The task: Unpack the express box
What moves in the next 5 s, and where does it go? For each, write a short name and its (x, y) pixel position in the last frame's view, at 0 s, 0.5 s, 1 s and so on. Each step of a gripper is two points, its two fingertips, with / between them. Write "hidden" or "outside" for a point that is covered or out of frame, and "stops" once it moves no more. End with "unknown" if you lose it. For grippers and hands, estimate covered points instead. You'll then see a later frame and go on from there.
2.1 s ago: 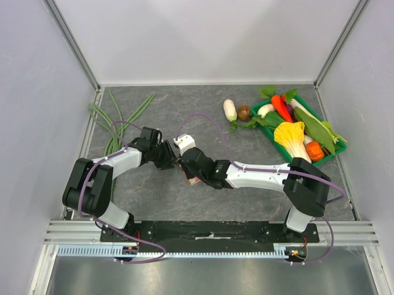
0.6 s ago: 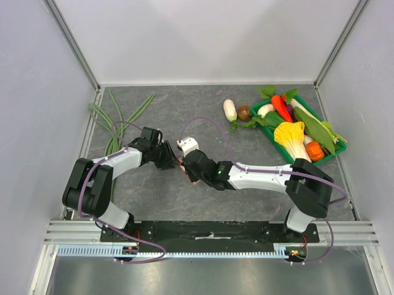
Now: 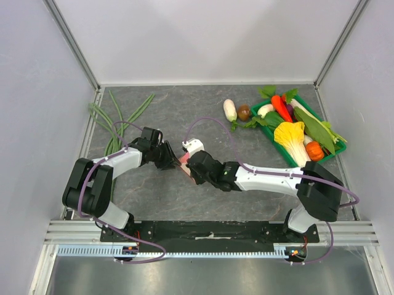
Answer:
robot's left gripper: (175, 166)/(180, 164) (175, 167)/(180, 164) (175, 167)/(180, 165) (176, 166)/(180, 164) (177, 167)/(181, 164) (178, 166)/(182, 163) (177, 164)/(181, 162) (175, 157)/(181, 154) (184, 156)/(190, 153) (201, 145)/(207, 143) (197, 156)/(203, 153)
robot's right gripper: (193, 173)/(194, 173) (197, 174)/(197, 174) (198, 176)/(198, 176) (196, 177)/(196, 177) (201, 180)/(201, 179) (198, 181)/(199, 181) (201, 171)/(201, 171) (202, 170)/(202, 170) (196, 180)/(196, 180) (198, 184)/(198, 184) (210, 175)/(210, 175)

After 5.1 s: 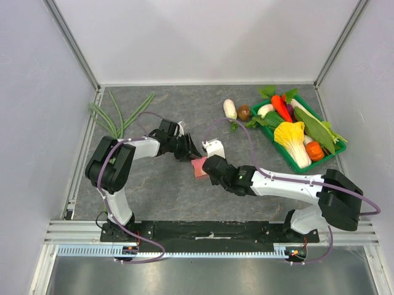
pink express box: (203, 167) (206, 166) (207, 166) (207, 166) (206, 166) (203, 165) (198, 162) (193, 159) stops
yellow utility knife: hidden hidden hidden (229, 170) (226, 168) (219, 165) (212, 160) (204, 155) (199, 157) (195, 164) (193, 171)
robot's left gripper: (196, 160)/(201, 157) (195, 176)/(201, 173) (194, 165)/(201, 162) (196, 166)/(199, 164) (197, 165)/(199, 165) (193, 164)/(195, 163) (187, 167)/(189, 166) (187, 167)/(189, 166) (178, 166)/(182, 164) (170, 147)/(179, 143) (181, 137)/(190, 133)
robot's right gripper: (212, 171)/(213, 171) (219, 163)/(220, 162) (220, 162)/(221, 162) (227, 164)/(228, 163) (223, 165)/(223, 165) (219, 163)/(219, 163) (213, 157)/(213, 157) (203, 151)/(204, 151) (200, 149)/(200, 149) (193, 150)/(193, 150) (192, 169)/(193, 169)

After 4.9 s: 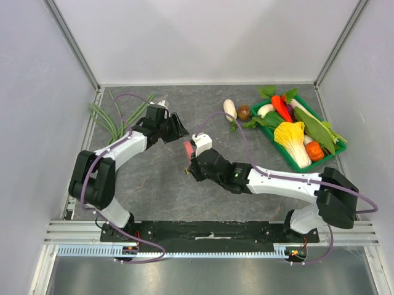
pink express box: (191, 157) (192, 158) (195, 158) (197, 158) (197, 156) (197, 155) (198, 154) (198, 153) (198, 153) (198, 154) (199, 159)
yellow utility knife: (191, 170) hidden hidden hidden (199, 157) (200, 157) hidden hidden (220, 156) (223, 152) (224, 147)
robot's left gripper: (179, 137)/(188, 133) (183, 142)/(191, 139) (182, 147)/(189, 144) (181, 153)/(187, 150) (181, 156)/(186, 154) (181, 155)/(187, 152) (185, 132)/(195, 132) (198, 141)/(208, 148) (197, 145)/(206, 155) (199, 150)/(206, 159) (202, 155)/(205, 160)
robot's right gripper: (190, 167)/(191, 167) (194, 169)/(195, 169) (198, 168)/(198, 168) (202, 166)/(203, 166) (208, 163)/(208, 163) (212, 158)/(212, 158) (215, 154)/(215, 153) (219, 152)/(220, 152) (218, 151)/(219, 151) (222, 150)/(222, 150) (223, 144)/(224, 144)

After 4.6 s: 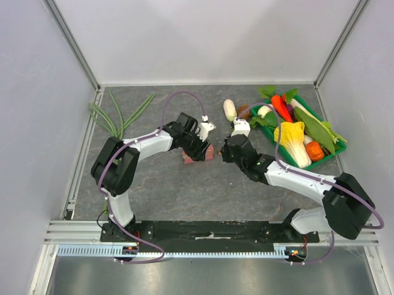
pink express box: (198, 154) (199, 160) (199, 165) (200, 166) (201, 166) stops
yellow utility knife: (224, 151) (225, 146) (226, 147) (225, 150) (225, 151) (226, 152) (226, 152) (225, 153) (227, 153) (228, 160) (230, 165)
robot's left gripper: (199, 153)/(205, 159) (202, 156)/(205, 160) (201, 164)/(205, 172) (202, 164)/(205, 169) (203, 164)/(205, 169) (203, 164)/(205, 168) (203, 164)/(205, 168) (202, 164)/(205, 168) (203, 164)/(206, 168) stops
robot's right gripper: (223, 149)/(223, 149) (223, 144)/(224, 144) (225, 144)/(225, 144) (222, 148)/(222, 148) (222, 148)/(223, 148) (224, 150)/(224, 150) (223, 150)/(224, 150) (223, 151)/(224, 151) (225, 152)/(225, 152) (227, 155)/(227, 155) (229, 165)/(230, 165)

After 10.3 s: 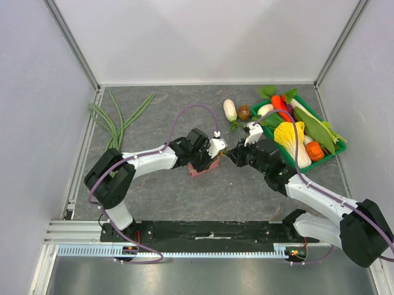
pink express box: (204, 165) (204, 165) (202, 164) (202, 163) (202, 163) (200, 160) (198, 160) (196, 160) (197, 160) (199, 157) (200, 157)
yellow utility knife: (229, 153) (229, 155) (234, 162) (235, 164) (223, 165) (215, 156) (208, 151) (201, 147) (197, 173) hidden hidden
robot's left gripper: (205, 163)/(207, 167) (205, 163)/(208, 167) (202, 160)/(207, 168) (203, 145)/(215, 160) (179, 140)/(192, 144) (183, 163)/(191, 162) (187, 166)/(194, 165) (164, 142)/(182, 139) (178, 133)/(190, 130) (187, 143)/(197, 140) (188, 145)/(196, 143)
robot's right gripper: (226, 153)/(226, 153) (228, 155)/(228, 155) (234, 161)/(235, 161) (234, 163)/(234, 163) (221, 162)/(221, 162) (214, 154)/(214, 154) (203, 144)/(204, 144) (201, 142)/(202, 141) (196, 172)/(196, 172) (209, 172)/(209, 172) (211, 167)/(212, 167)

